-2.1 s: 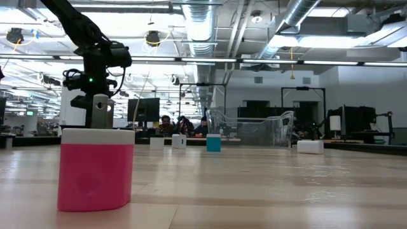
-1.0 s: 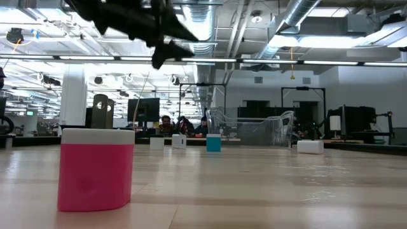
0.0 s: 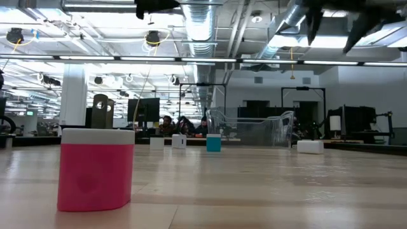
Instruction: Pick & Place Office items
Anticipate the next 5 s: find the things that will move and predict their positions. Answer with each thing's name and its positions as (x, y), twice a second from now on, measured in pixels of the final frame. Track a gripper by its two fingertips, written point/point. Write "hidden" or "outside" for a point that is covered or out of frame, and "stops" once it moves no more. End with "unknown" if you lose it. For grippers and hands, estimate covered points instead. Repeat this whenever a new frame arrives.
red wall charger: hidden hidden hidden hidden hidden (323, 148) (325, 101) (318, 22) hidden hidden hidden
robot's left gripper: (180, 3)/outside outside outside outside outside outside outside (172, 4)/outside outside outside outside
robot's right gripper: (306, 50)/(339, 56) (308, 111)/(340, 113) (299, 140)/(331, 141) (296, 152)/(325, 152) (305, 152)/(326, 151) (316, 152)/(327, 151) (333, 139)/(348, 140) (316, 5)/(327, 21) outside outside outside

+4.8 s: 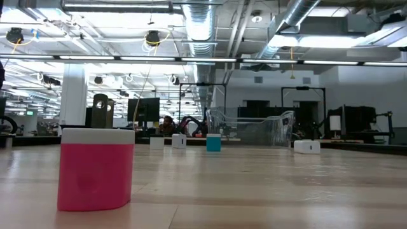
red wall charger: hidden hidden hidden hidden hidden hidden (110, 102) (93, 112) hidden hidden hidden
robot's left gripper: outside outside outside outside outside (136, 65)/(138, 64) (109, 100)/(113, 99) (87, 109)/(91, 108) (92, 110)/(101, 107) (139, 75)/(147, 66) (160, 39)/(163, 27)
robot's right gripper: outside outside outside outside outside outside outside/(341, 2) outside/(345, 3) outside/(344, 2) outside/(343, 8) outside/(338, 14)

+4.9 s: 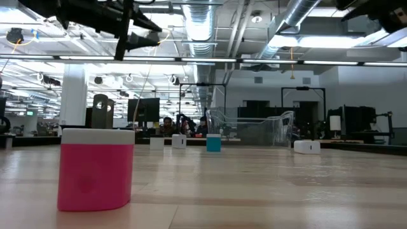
blue and white wall charger: hidden hidden hidden hidden hidden hidden hidden (268, 44) (247, 62) (242, 91) (258, 112)
robot's left gripper: (159, 43)/(162, 31) (157, 26)/(159, 12) (156, 16)/(156, 1) outside outside outside outside outside outside outside outside
robot's right gripper: outside/(341, 17) outside outside outside outside outside outside (276, 60)/(287, 66) (238, 64)/(244, 68) (236, 97)/(243, 99) (253, 117)/(260, 118)

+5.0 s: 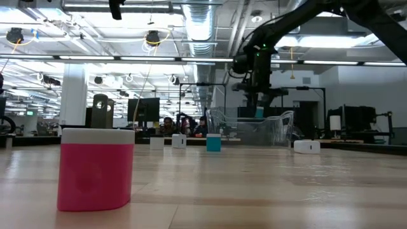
blue and white wall charger: (258, 112) (259, 122) (258, 133) (251, 141) stops
robot's right gripper: (253, 117)/(260, 118) (252, 133)/(260, 134) (253, 135)/(260, 136) (240, 120)/(254, 123) (220, 62)/(229, 71) (211, 111)/(216, 115) (205, 113)/(207, 114) (205, 116)/(206, 118) (208, 133)/(209, 133) stops

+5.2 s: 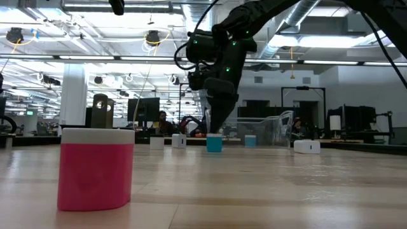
blue and white wall charger: (214, 142) (212, 109) (230, 78) (254, 95) (259, 118) (260, 135) (258, 140) stops
robot's right gripper: (212, 133)/(212, 133) (206, 95)/(206, 96) (228, 73)/(228, 73) (251, 88)/(251, 88) (259, 116)/(259, 116) (259, 131)/(259, 131) (254, 134)/(255, 134) (252, 116)/(255, 116) (258, 73)/(261, 74) (268, 71)/(282, 73) (292, 121)/(319, 126)

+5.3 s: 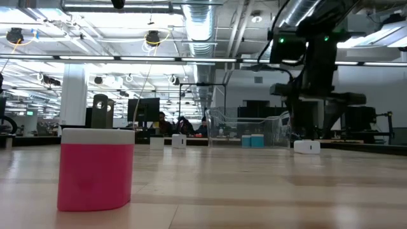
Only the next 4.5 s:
white wall charger: (307, 147) (312, 147) (309, 144) (269, 65) (240, 95) (233, 125) (234, 130) (226, 138) (223, 141) (223, 141)
robot's right gripper: (293, 133)/(320, 137) (300, 155)/(325, 156) (299, 149)/(313, 150) (262, 67)/(272, 75) (233, 97)/(241, 101) (229, 132)/(237, 133) (230, 132)/(238, 134) (222, 123)/(236, 125) (190, 68)/(204, 78) (175, 110)/(193, 116)

